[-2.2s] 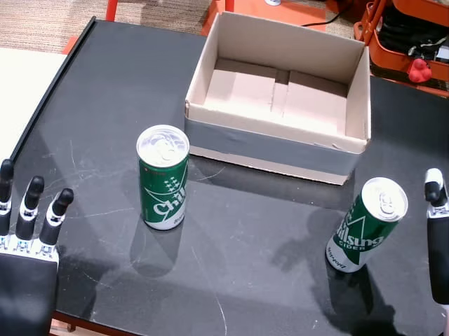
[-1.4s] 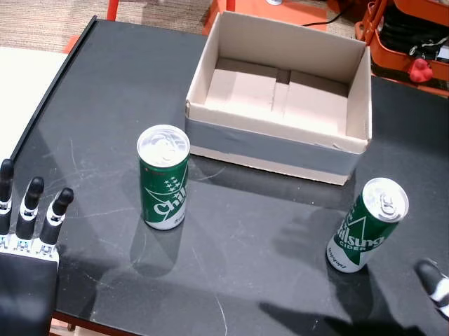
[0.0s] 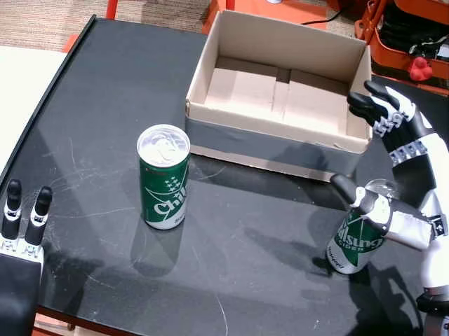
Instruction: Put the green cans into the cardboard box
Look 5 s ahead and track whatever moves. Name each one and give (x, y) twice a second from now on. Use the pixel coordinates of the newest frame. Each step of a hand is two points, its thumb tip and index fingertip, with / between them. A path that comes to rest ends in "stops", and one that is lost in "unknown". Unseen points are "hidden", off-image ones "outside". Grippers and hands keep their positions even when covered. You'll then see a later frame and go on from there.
green soda can: (365, 227) (365, 228) (365, 229) (365, 229) (364, 229) (364, 228) (365, 228) (365, 228) (364, 226) (355, 222) (349, 215)
hand on the left: (0, 276)/(0, 165) (0, 276)/(2, 159) (0, 276)/(5, 154) (0, 276)/(5, 152) (0, 276)/(2, 153) (0, 276)/(0, 155) (0, 277)/(0, 158) stops
hand on the right: (333, 178)/(366, 84) (333, 149)/(359, 52) (334, 120)/(351, 19) (342, 123)/(358, 23) (362, 175)/(387, 79) (373, 213)/(401, 121) (364, 226)/(389, 142) (350, 232)/(371, 161) (332, 236)/(350, 174) (308, 232)/(323, 178) (302, 213)/(319, 178)

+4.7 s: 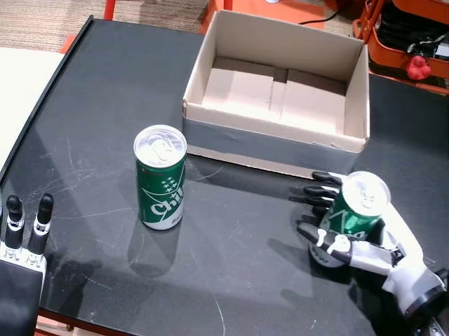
green soda can: (349, 220) (348, 212) (356, 164) (370, 98) hidden hidden (302, 3) (296, 19) (284, 56) (279, 88) (287, 111)
hand on the left: (0, 280)/(0, 161) (0, 279)/(0, 160) (0, 278)/(0, 156) (0, 275)/(3, 148) (0, 274)/(6, 145) (0, 278)/(4, 147) (0, 276)/(7, 144) (0, 277)/(0, 140) (0, 277)/(1, 142) (0, 278)/(4, 145) (0, 277)/(9, 148)
hand on the right: (298, 227)/(313, 175) (304, 204)/(323, 179) (313, 147)/(334, 136) (321, 83)/(340, 66) outside outside (296, 23)/(287, 0) (288, 36)/(286, 4) (291, 69)/(298, 26) (302, 82)/(326, 31) (324, 68)/(376, 12)

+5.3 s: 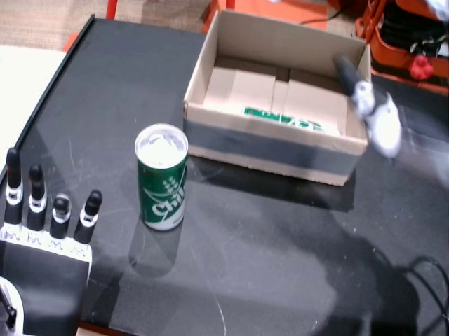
green soda can: (291, 125) (293, 111) (292, 119) (301, 117) (301, 115) (298, 113) stops
hand on the left: (0, 276)/(13, 150) (0, 275)/(4, 146) (0, 259)/(0, 149) (105, 178)/(58, 52) (232, 127)/(195, 9) (270, 116)/(250, 4) (251, 123)/(239, 10) (236, 131)/(229, 21) (229, 141)/(220, 37) (199, 153)/(184, 52) (196, 157)/(179, 53)
hand on the right: (338, 59)/(407, 0) (441, 177)/(437, 86) (387, 174)/(430, 78) (368, 176)/(419, 74) (360, 186)/(407, 80) (358, 191)/(403, 83) (360, 192)/(403, 86) (362, 190)/(402, 87) (363, 182)/(399, 85) stops

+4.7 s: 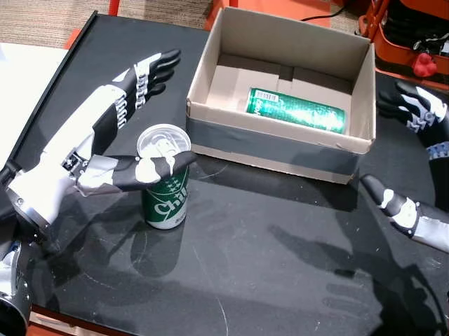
green soda can: (164, 178) (163, 177) (162, 178) (163, 178) (164, 179) (166, 180) (168, 181) (170, 184) (172, 186) (174, 188) (159, 177)
hand on the left: (196, 155)/(180, 52) (196, 158)/(177, 53) (210, 158)/(192, 57) (212, 157)/(195, 62) (213, 161)/(199, 75) (214, 160)/(201, 83) (212, 162)/(210, 110) (211, 169)/(210, 113) (211, 180)/(210, 133) (212, 191)/(210, 153) (194, 170)/(192, 145)
hand on the right: (362, 178)/(396, 85) (363, 179)/(398, 83) (375, 178)/(412, 81) (379, 178)/(418, 83) (380, 180)/(419, 85) (380, 183)/(420, 87) (384, 190)/(423, 92) (391, 195)/(434, 96) (391, 199)/(438, 97) (392, 204)/(441, 97) (393, 201)/(442, 96)

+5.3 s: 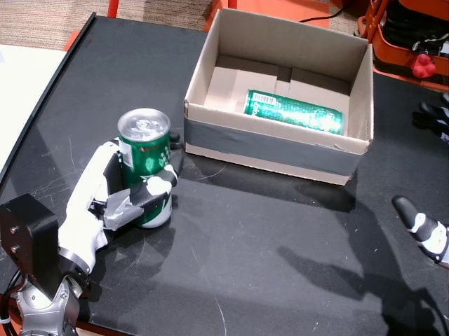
green soda can: (294, 113) (295, 111) (295, 112) (295, 113) (299, 113) (298, 113) (295, 112) (293, 106) (292, 101) (294, 96) (301, 95)
green soda can: (147, 169) (125, 127) hidden hidden (326, 1) (341, 9) (344, 29) (299, 46) (254, 63) (227, 73) (230, 74)
hand on the left: (180, 153)/(178, 136) (149, 136)/(154, 108) outside outside (314, 11)/(314, 0) (336, 25)/(340, 0) (335, 45)/(356, 2) (325, 45)/(351, 3) (315, 45)/(347, 3) (309, 45)/(344, 3) outside
hand on the right: (394, 199)/(443, 96) (375, 190)/(427, 85) (333, 171)/(390, 66) (313, 167)/(382, 53) (307, 182)/(376, 68) (321, 166)/(377, 72) (340, 146)/(381, 66) (339, 144)/(380, 65) (338, 142)/(379, 65) (329, 151)/(378, 63) (314, 169)/(376, 60)

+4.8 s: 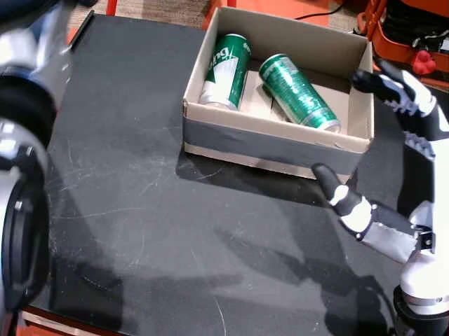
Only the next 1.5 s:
green soda can: (226, 74) (236, 74) (231, 75) (227, 77)
hand on the right: (314, 167)/(377, 62) (314, 173)/(374, 57) (342, 202)/(383, 91) (370, 231)/(393, 125)

